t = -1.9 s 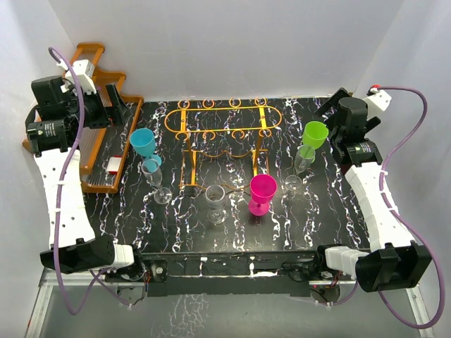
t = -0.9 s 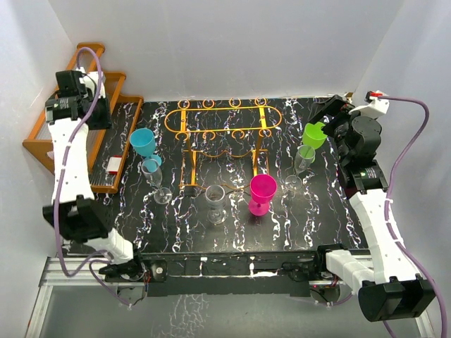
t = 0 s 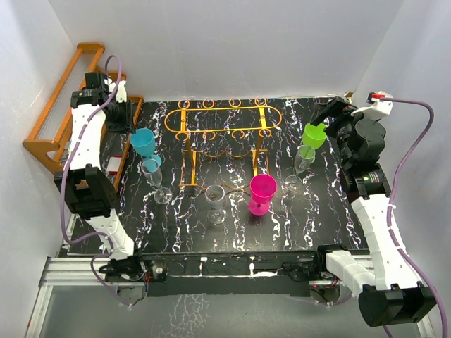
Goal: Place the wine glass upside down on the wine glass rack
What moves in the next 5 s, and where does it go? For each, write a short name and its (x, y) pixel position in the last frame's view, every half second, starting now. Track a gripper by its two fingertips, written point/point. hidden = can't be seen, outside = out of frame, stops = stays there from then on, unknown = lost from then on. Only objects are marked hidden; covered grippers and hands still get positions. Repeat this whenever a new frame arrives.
clear champagne flute: (156, 180) (156, 180) (156, 180) (138, 153) (125, 122) (136, 77) (181, 49) (239, 44) (280, 58) (286, 63) (285, 65)
robot's left gripper: (128, 133)/(135, 132) (129, 139)/(138, 140) (140, 159)/(147, 161) (146, 164)/(147, 165) (98, 112)/(100, 113) (114, 72)/(116, 73) (149, 50)/(151, 52) (209, 70)/(210, 71) (248, 91)/(249, 91) (251, 96)/(252, 97) (251, 98)/(252, 99)
robot's right gripper: (318, 104)/(343, 114) (321, 103)/(346, 114) (320, 104)/(346, 115) (320, 103)/(346, 115) (325, 96)/(351, 109) (324, 94)/(350, 107) (293, 80)/(314, 81) (280, 64)/(288, 62) (291, 62)/(293, 54) (294, 53)/(295, 47) (292, 50)/(292, 44)

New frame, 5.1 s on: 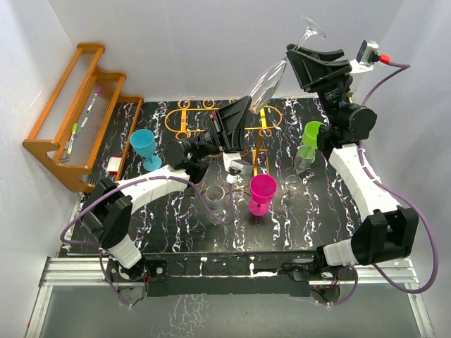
clear champagne flute: (285, 66) (285, 66) (283, 66) (303, 32) (304, 20) (317, 17) (310, 41) (306, 73) (283, 97) (277, 100) (270, 103)
robot's left gripper: (250, 98)/(252, 99) (251, 99)/(252, 99) (253, 102)/(254, 102) (255, 112)/(257, 113) (252, 111)/(255, 111) (248, 108)/(251, 109) (200, 70)/(207, 72) (109, 41)/(135, 57) (86, 84)/(122, 103) (109, 110)/(139, 126) (114, 116)/(144, 130)
robot's right gripper: (290, 49)/(290, 44) (287, 49)/(287, 47) (284, 47)/(285, 47) (316, 3)/(317, 2) outside outside (309, 29)/(312, 29) (303, 60)/(305, 59) (278, 92)/(279, 90) (272, 93)/(273, 91) (266, 95)/(267, 93)

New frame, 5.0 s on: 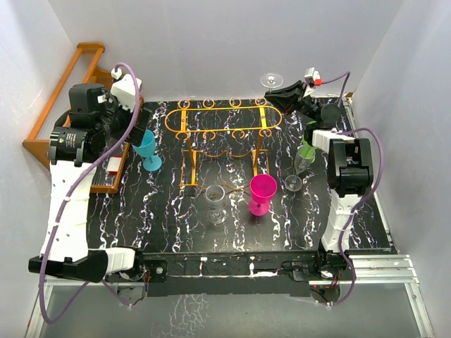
clear champagne flute: (270, 104) (262, 108) (268, 106) (286, 96) (311, 91) (300, 129) (283, 154) (276, 161) (272, 164) (274, 159) (271, 157)
pink plastic goblet: (261, 194) (261, 194) (261, 194) (261, 194) (261, 194) (261, 194) (261, 194) (264, 194) (268, 194) (270, 203) (268, 206)
robot's left gripper: (114, 116)/(144, 130) (116, 117)/(145, 130) (119, 117)/(148, 130) (120, 118)/(148, 130) (119, 121)/(147, 133) (118, 124)/(146, 134) (120, 128)/(147, 137) (116, 127)/(145, 136) (117, 128)/(145, 137) stops
robot's right gripper: (266, 95)/(266, 93) (260, 100)/(260, 99) (264, 100)/(265, 98) (283, 87)/(284, 85) (311, 73)/(314, 70) (295, 118)/(297, 116) (275, 148)/(276, 146) (272, 150)/(274, 147) (267, 158)/(268, 156) (267, 153)/(268, 150) (267, 152)/(268, 149)

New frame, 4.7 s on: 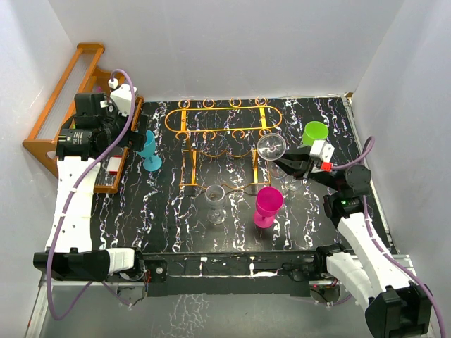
clear champagne flute: (274, 158) (268, 157) (264, 152) stops
robot's left gripper: (117, 130)/(145, 139) (117, 131)/(145, 140) (108, 130)/(138, 137) (105, 132)/(134, 137) (107, 132)/(136, 137) (108, 136)/(137, 142) (111, 129)/(138, 134) (111, 125)/(138, 130) (110, 124)/(137, 128) (99, 113)/(129, 115) (110, 113)/(139, 113)
robot's right gripper: (268, 154)/(269, 151) (263, 152)/(265, 149) (258, 147)/(259, 145) (260, 141)/(262, 139) (261, 139)/(263, 137) (260, 139)/(262, 137) (260, 140)/(262, 136) (259, 142)/(266, 134) (261, 158)/(280, 135) (276, 146)/(300, 129) (291, 144)/(305, 142)

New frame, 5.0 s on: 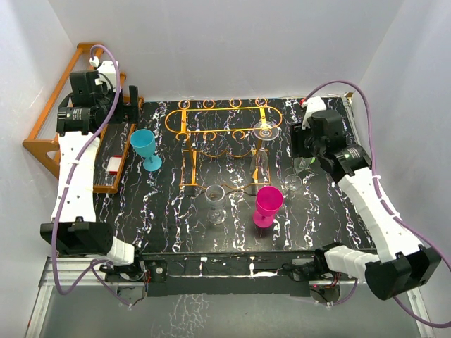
clear champagne flute: (301, 168) (301, 168) (301, 167) (309, 125) (317, 83) (320, 48) (293, 42) (268, 38) (261, 35) (255, 34) (254, 36)
robot's left gripper: (111, 113)/(140, 114) (114, 113)/(142, 114) (115, 114)/(143, 116) (115, 105)/(144, 108) (132, 79)/(157, 81) (215, 66)/(227, 66) (233, 40)/(239, 37) (253, 27)/(260, 25) (255, 19)/(257, 19) (252, 15)/(254, 15) (252, 13)/(253, 13)
robot's right gripper: (291, 145)/(305, 143) (292, 152)/(306, 150) (296, 152)/(298, 152) (308, 138)/(311, 138) (339, 94)/(341, 95) (325, 56)/(327, 56) (310, 69)/(313, 67) (280, 74)/(282, 72) (273, 76)/(276, 74) (258, 80)/(260, 78) (246, 89)/(252, 82)

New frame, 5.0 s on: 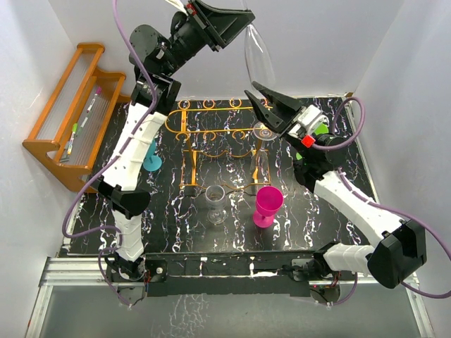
clear champagne flute: (254, 37) (226, 19) (180, 11) (168, 57) (170, 87) (173, 98) (181, 107) (186, 116) (187, 121) stops
robot's left gripper: (251, 12)/(253, 12) outside outside (169, 49)/(171, 51) (171, 79)/(172, 81) (174, 92)/(176, 95) (184, 98)/(185, 101) (185, 106)/(186, 109) (186, 110)/(186, 113) (185, 108)/(188, 118) (177, 107)/(181, 120)
robot's right gripper: (246, 90)/(252, 82) (250, 95)/(260, 85) (260, 105)/(271, 94) (267, 112)/(278, 102) (276, 117)/(289, 107) (267, 124)/(299, 99) (269, 124)/(302, 99) (267, 125)/(298, 100) (264, 124)/(294, 99) (262, 124)/(292, 99) (254, 93)/(284, 71)

